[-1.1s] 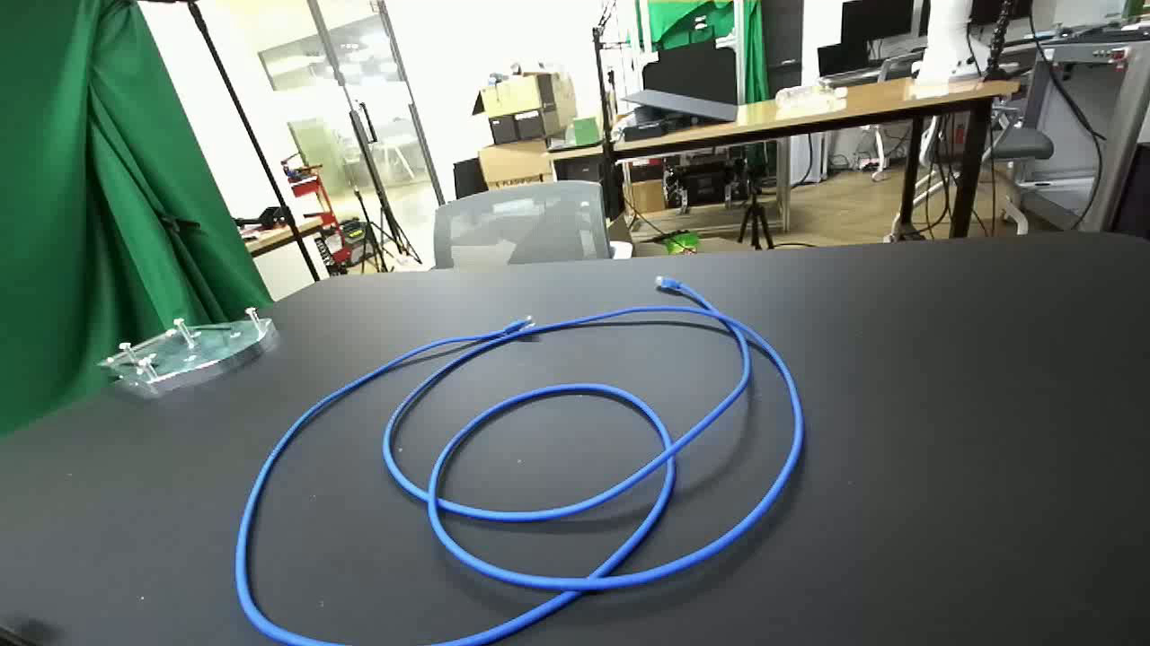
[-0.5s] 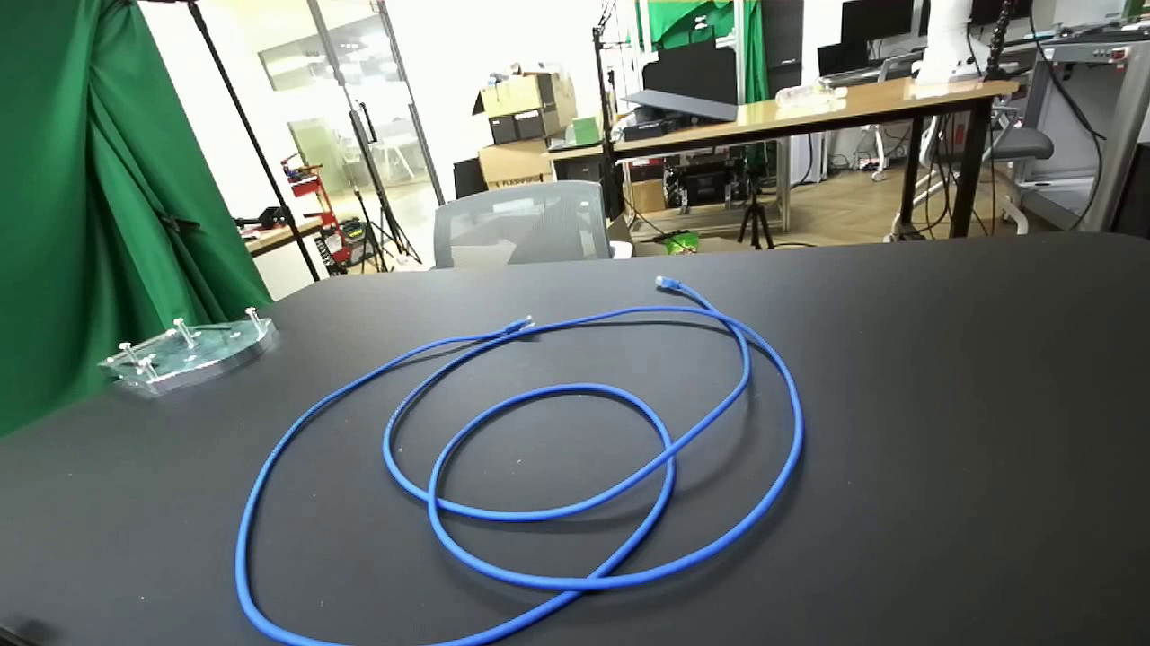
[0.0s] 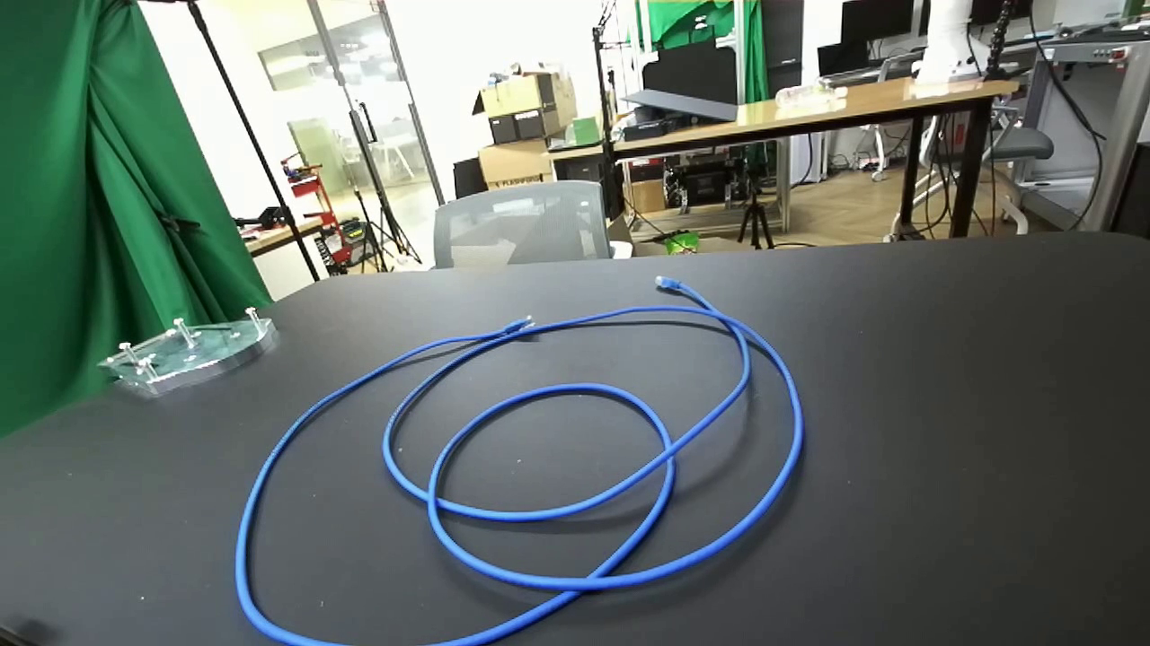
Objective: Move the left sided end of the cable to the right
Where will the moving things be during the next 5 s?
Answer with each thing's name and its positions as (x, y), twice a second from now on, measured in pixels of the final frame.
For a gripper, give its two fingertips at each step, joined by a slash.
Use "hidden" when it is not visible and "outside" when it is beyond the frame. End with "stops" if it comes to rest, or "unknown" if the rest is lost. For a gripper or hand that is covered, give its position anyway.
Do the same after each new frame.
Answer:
black robot gripper: outside (365, 129)/(474, 104) (351, 202)/(455, 187) (381, 230)/(471, 221) (389, 286)/(442, 296) (382, 309)/(416, 329) (423, 315)/(456, 335) (442, 327)/(472, 343) (452, 336)/(468, 345) (467, 328)/(472, 331) (500, 253)/(506, 256)

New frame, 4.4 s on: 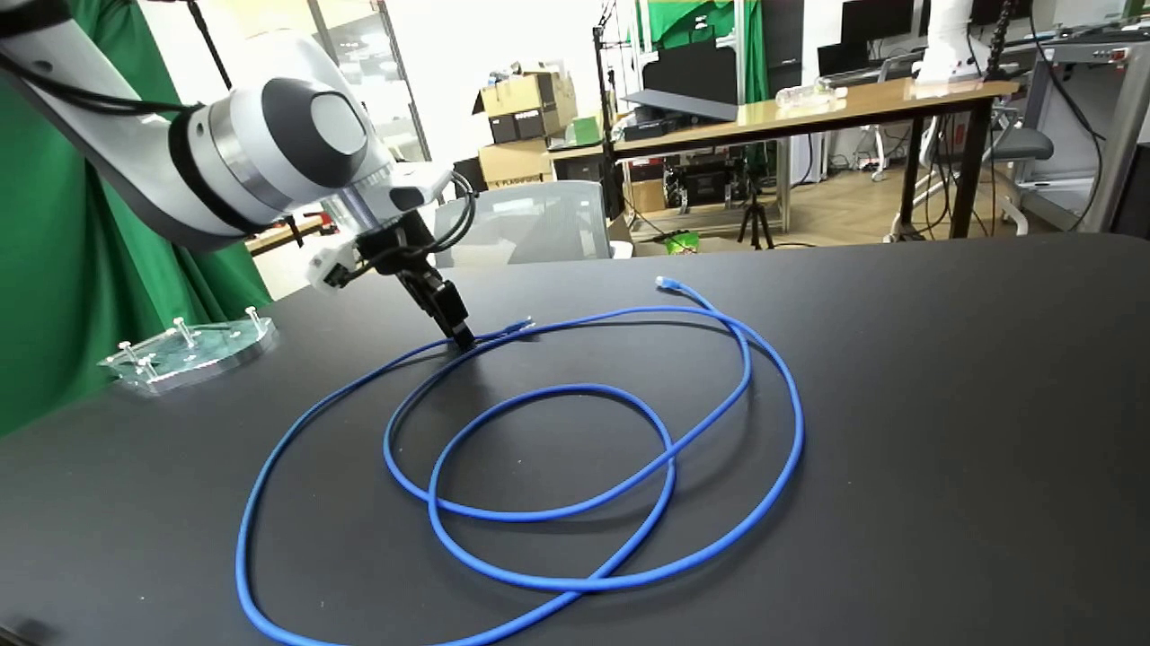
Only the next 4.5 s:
blue ethernet cable: (532, 459) (543, 451) (555, 442) (566, 437) (575, 441) (582, 450) (581, 463) stops
black robot gripper: (460, 343)/(465, 346) (494, 268)/(499, 271) (527, 193)/(533, 196) (577, 157)/(582, 159) (656, 199)/(663, 202) (715, 257)/(722, 261) (733, 324)/(741, 330) (717, 344)/(729, 355) (654, 294)/(672, 311) (604, 255)/(627, 276)

